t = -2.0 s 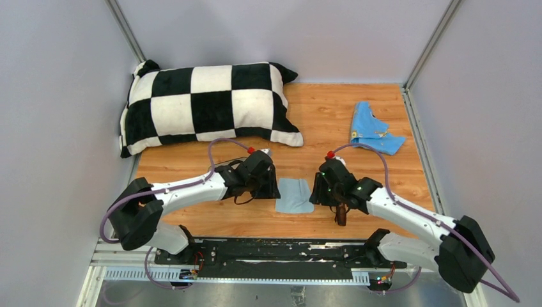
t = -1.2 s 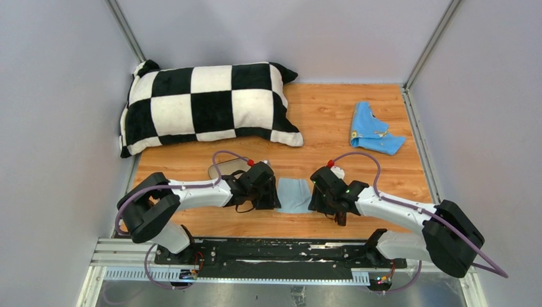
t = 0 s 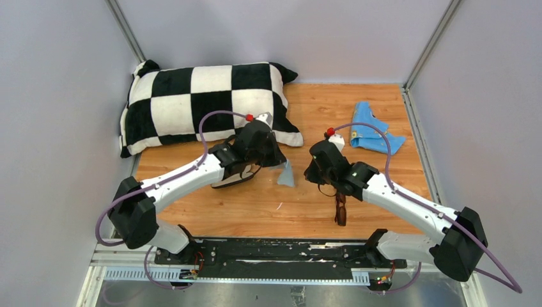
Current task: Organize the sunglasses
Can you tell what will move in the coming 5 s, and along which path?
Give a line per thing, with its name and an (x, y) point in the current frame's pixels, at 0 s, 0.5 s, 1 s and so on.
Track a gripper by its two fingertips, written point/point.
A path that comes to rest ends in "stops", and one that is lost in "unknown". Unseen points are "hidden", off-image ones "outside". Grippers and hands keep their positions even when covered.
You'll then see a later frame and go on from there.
light blue cleaning cloth: (286, 175) (286, 176) (292, 179) (289, 186) (287, 186) (291, 181) (297, 146) (300, 194) (301, 201) stops
robot's left gripper: (286, 159)/(286, 159) (291, 160)/(291, 160) (277, 197)/(277, 197) (278, 197)/(278, 197) (278, 199)/(278, 199) (281, 194)/(281, 194) (296, 137)/(296, 137) (270, 210)/(279, 212) (275, 195)/(284, 196) (275, 188)/(283, 189) (281, 188)/(281, 188)
robot's right gripper: (306, 173)/(306, 173) (313, 186)/(319, 187) (313, 193)/(320, 195) (301, 194)/(309, 195) (298, 188)/(298, 188) (304, 188)/(304, 188) (305, 148)/(305, 148) (311, 204)/(317, 204) (312, 186)/(320, 185) (310, 182)/(318, 181) (307, 184)/(318, 182)

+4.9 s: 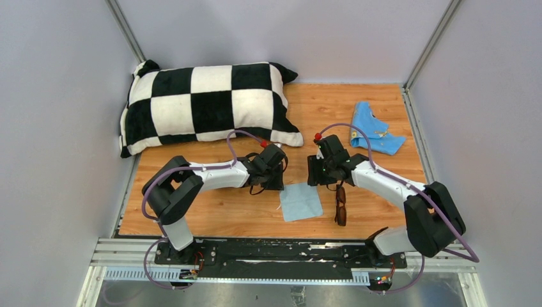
robot's left gripper: (280, 188)/(283, 188) (280, 187)/(280, 187) (281, 181)/(281, 181) (281, 182)/(281, 182) (281, 181)/(281, 181) (280, 184)/(280, 184) (280, 196)/(280, 196) (281, 206)/(281, 206) (281, 205)/(281, 205) (279, 207)/(279, 207) (273, 204)/(280, 206)
robot's right gripper: (308, 183)/(319, 181) (309, 183)/(314, 182) (308, 182)/(312, 181) (310, 181)/(310, 181) (310, 177)/(310, 177) (312, 180)/(312, 180) (314, 191)/(314, 191) (314, 199)/(314, 199) (314, 201)/(314, 201) (315, 206)/(315, 206) (312, 207)/(317, 206)

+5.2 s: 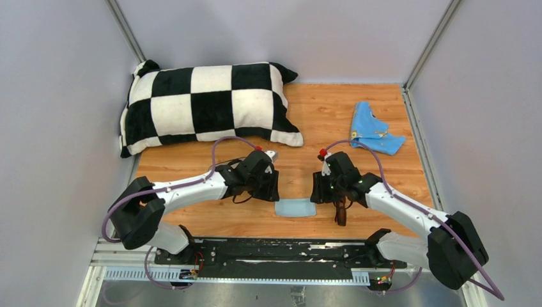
light blue cleaning cloth: (296, 208) (296, 206) (296, 205) (296, 204) (296, 204) (296, 204) (297, 204) (296, 204) (285, 199) (259, 182) (244, 175)
robot's left gripper: (271, 197)/(279, 199) (280, 200)/(286, 201) (278, 194)/(285, 195) (259, 177)/(268, 177) (265, 200)/(276, 201) (278, 205)/(286, 204) (283, 204)/(283, 204) (283, 203)/(283, 203) (275, 194)/(275, 194) (248, 176)/(248, 176) (231, 171)/(231, 171)
robot's right gripper: (311, 200)/(318, 198) (309, 197)/(309, 197) (313, 192)/(313, 192) (318, 193)/(322, 193) (313, 199)/(319, 198) (309, 197)/(315, 197) (309, 200)/(316, 200) (309, 201)/(309, 201) (294, 195)/(294, 195) (267, 176)/(267, 176) (249, 167)/(249, 167)

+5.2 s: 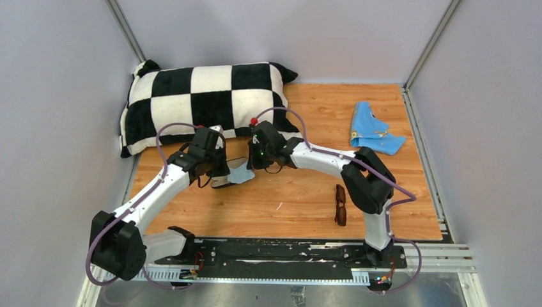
light blue cleaning cloth: (240, 174) (238, 178) (236, 182) (234, 184) (234, 185) (234, 186) (235, 187) (238, 185) (242, 184) (244, 182) (244, 178)
robot's left gripper: (229, 171)/(229, 171) (224, 177)/(224, 177) (222, 189)/(222, 189) (218, 183)/(218, 183) (215, 187)/(216, 187) (210, 185)/(214, 184) (208, 193)/(218, 190) (215, 193)/(221, 190) (220, 192)/(227, 189) (222, 191)/(229, 189) (222, 192)/(232, 188)
robot's right gripper: (248, 168)/(248, 168) (247, 173)/(247, 173) (250, 183)/(250, 183) (248, 182)/(248, 182) (248, 182)/(248, 182) (250, 181)/(250, 181) (249, 182)/(249, 182) (251, 184)/(252, 184) (260, 174)/(265, 172) (327, 173)/(341, 173) (336, 199)/(354, 201)

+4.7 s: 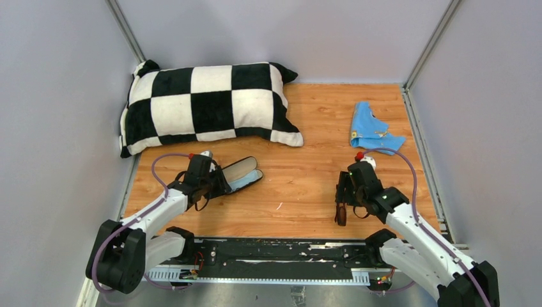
brown folded sunglasses: (340, 205) (341, 205) (342, 205) (343, 205) (332, 206) (316, 205) stops
robot's left gripper: (222, 192)/(231, 188) (220, 192)/(234, 187) (214, 187)/(229, 182) (213, 182)/(228, 177) stops
robot's right gripper: (337, 194)/(354, 197) (335, 201)/(352, 204) (338, 200)/(349, 201) (340, 201)/(350, 203) (327, 202)/(337, 202) (306, 199)/(322, 193) (321, 193)/(338, 191) (310, 201)/(320, 197) (309, 201)/(320, 194) (308, 207)/(319, 199) (308, 206)/(318, 199)

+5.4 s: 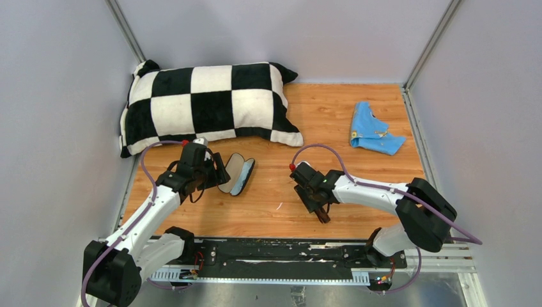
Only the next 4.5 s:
light blue cleaning cloth: (242, 177) (242, 177) (242, 178) (242, 178) (242, 179) (245, 182) (247, 185) (248, 185) (252, 184) (258, 178)
open glasses case: (237, 175) (237, 175) (237, 175) (238, 175) (238, 175) (243, 177) (246, 178) (248, 179) (255, 180) (263, 181)
robot's left gripper: (213, 181)/(229, 176) (213, 181)/(229, 176) (208, 172)/(226, 168) (217, 163)/(234, 161) (236, 157)/(246, 158) (257, 161)/(267, 163) (225, 155)/(240, 154) (217, 182)/(228, 178) (254, 166)/(264, 166) (271, 157)/(283, 159)
robot's right gripper: (311, 207)/(319, 201) (312, 206)/(317, 202) (312, 199)/(317, 196) (312, 196)/(317, 193) stops

